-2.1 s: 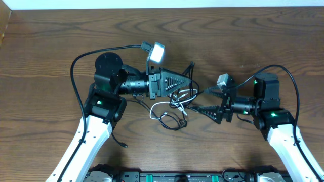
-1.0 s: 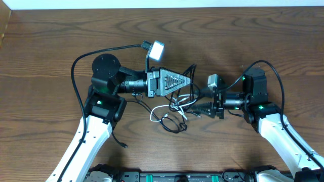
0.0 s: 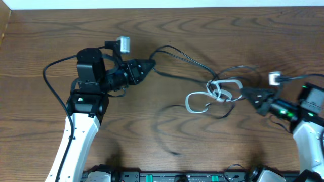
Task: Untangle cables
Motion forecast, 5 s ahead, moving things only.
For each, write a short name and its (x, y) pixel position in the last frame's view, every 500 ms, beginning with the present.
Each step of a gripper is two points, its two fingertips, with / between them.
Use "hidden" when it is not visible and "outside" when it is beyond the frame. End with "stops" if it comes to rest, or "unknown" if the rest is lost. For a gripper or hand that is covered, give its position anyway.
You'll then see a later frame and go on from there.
white cable: (215, 95) (237, 97) (206, 95) (198, 102) (192, 109) (191, 113) (193, 114) (193, 112) stops
long black cable: (190, 99) (215, 99) (190, 99) (181, 106) (176, 111) (177, 112) (176, 110) (176, 103) stops
short black cable: (218, 77) (258, 81) (230, 79) (222, 82) (212, 88) (207, 91) (205, 92) (211, 102) stops
robot's left gripper: (154, 61)/(154, 61) (112, 64)/(116, 62) (150, 72)/(163, 75) (181, 86)/(195, 96) (179, 75)/(202, 81) (185, 63)/(206, 67) (149, 29)/(170, 27) (131, 86)/(152, 79) (141, 91)/(161, 84) (143, 93)/(162, 86) (143, 94)/(162, 87)
robot's right gripper: (242, 90)/(242, 90) (266, 89)/(266, 89) (237, 89)/(237, 89) (230, 88)/(230, 88) (218, 93)/(218, 93) (216, 101)/(216, 101) (216, 97)/(216, 97) (233, 96)/(244, 100) (216, 107)/(231, 108) (203, 112)/(211, 112) (201, 109)/(201, 109)

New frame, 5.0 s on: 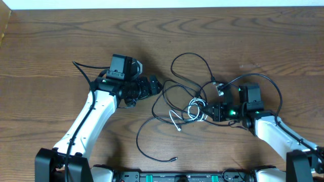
white cable: (192, 111) (196, 89) (197, 88) (198, 87) (183, 81) (161, 78) (159, 84) (158, 87) (152, 91) (148, 87) (147, 86)
long black cable: (176, 102) (177, 95) (177, 95) (177, 95) (171, 93) (162, 94) (159, 96) (158, 95) (170, 88) (173, 87) (172, 86)
short black cable: (210, 104) (201, 92) (203, 92) (205, 92) (193, 85) (180, 89) (180, 91) (180, 93) (195, 91) (198, 90) (197, 90)
robot's left gripper: (143, 94)/(162, 87) (165, 94)/(177, 98) (174, 85)/(186, 89) (179, 83)/(202, 81) (142, 43)/(166, 34) (125, 27)/(151, 20) (157, 27)/(181, 38) (163, 28)/(186, 42) (138, 26)/(161, 39) (127, 33)/(149, 36) (128, 33)/(150, 36)
robot's right gripper: (201, 109)/(201, 109) (203, 83)/(203, 83) (204, 76)/(204, 76) (202, 79)/(202, 79) (204, 88)/(204, 88) (207, 87)/(213, 85) (183, 88)/(195, 81) (161, 97)/(175, 91) (204, 85)/(220, 90) (203, 83)/(215, 82) (182, 103)/(191, 110)

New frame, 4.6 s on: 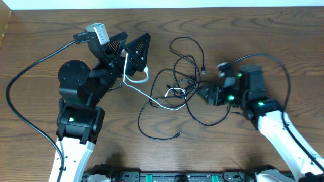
white cable: (147, 86) (147, 87) (147, 87) (148, 88) (163, 90) (169, 102) (168, 105) (174, 104) (186, 102) (197, 102) (196, 106)
robot's left gripper: (127, 33)/(150, 36) (128, 33)/(150, 36) (128, 33)/(150, 36) (129, 39)/(150, 40) (132, 53)/(153, 50) (139, 75)/(160, 68) (98, 94)/(123, 94) (104, 104)/(129, 111) (137, 113)/(157, 122) (137, 102)/(158, 111) (137, 90)/(159, 93)
robot's right gripper: (195, 91)/(206, 90) (181, 104)/(189, 113) (177, 106)/(178, 107) (181, 93)/(181, 93) (208, 86)/(208, 86) (199, 103)/(199, 103) (206, 98)/(206, 98) (219, 62)/(219, 62) (221, 77)/(221, 77) (229, 66)/(229, 66) (202, 96)/(215, 100)

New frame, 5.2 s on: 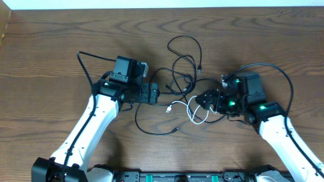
white cable: (194, 109) (194, 108) (195, 107) (223, 75) (286, 28) (290, 25) (295, 23) (309, 27) hidden hidden hidden
long black cable: (171, 84) (171, 84) (171, 84) (173, 85) (197, 83) (223, 86) (249, 88) stops
short black cable: (197, 90) (197, 90) (197, 90) (198, 90) (199, 89) (210, 89) (220, 89) stops
robot's right gripper: (196, 99)/(213, 105) (184, 109)/(204, 110) (183, 111)/(203, 110) (196, 98)/(196, 98) outside (315, 47)/(315, 47) (321, 14)/(321, 14) outside outside outside (272, 57)/(288, 69)

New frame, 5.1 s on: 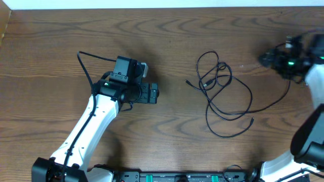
long black cable: (249, 88) (249, 88) (249, 88) (247, 76) (240, 72) (231, 77) (229, 82) (230, 84) (234, 77) (236, 78) (243, 84)
short black cable: (220, 89) (220, 89) (220, 89) (224, 77) (220, 73) (209, 78) (206, 85) (209, 90) (217, 83) (218, 86) (223, 90)
robot's left gripper: (136, 90)/(159, 93) (136, 90)/(159, 93) (136, 90)/(159, 93) (136, 90)/(159, 93) (136, 90)/(159, 93) (136, 90)/(159, 93) (136, 90)/(159, 93) (163, 77)/(180, 79) (189, 77)/(207, 87) (198, 67)/(208, 74) (197, 83)/(204, 87)
robot's right gripper: (255, 58)/(269, 66) (215, 59)/(226, 65) (216, 68)/(220, 70) (211, 52)/(211, 52) (256, 17)/(256, 17) (219, 58)/(219, 58) (252, 42)/(252, 42) (232, 51)/(232, 51) (238, 51)/(238, 51) (236, 53)/(236, 53) (246, 44)/(246, 44)

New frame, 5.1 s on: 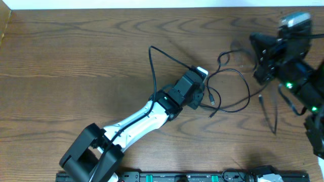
long black cable: (244, 86) (242, 98) (242, 98) (242, 98) (244, 86) (250, 60) (256, 52) (251, 55) (254, 57) (266, 58) (264, 68)
short black cable: (224, 91) (224, 92) (224, 92) (224, 92) (227, 88) (233, 79) (238, 77) (237, 78) (238, 80) (241, 82) (231, 89)
robot's left gripper: (195, 87)/(201, 91) (195, 93)/(196, 94) (190, 98)/(192, 99) (188, 98)/(192, 101) (186, 100)/(191, 103) (186, 100)/(191, 103) (182, 92)/(202, 103) (198, 63)/(222, 71) (221, 69)/(242, 80) (204, 95)/(222, 103) (184, 102)/(202, 110)
robot's right gripper: (254, 34)/(254, 34) (277, 36)/(284, 34) (229, 55)/(245, 58) (223, 67)/(235, 74) (225, 75)/(225, 75) (262, 21)/(262, 21) (273, 14)/(273, 14) (270, 24)/(270, 24) (264, 28)/(264, 28) (309, 0)/(309, 0) outside

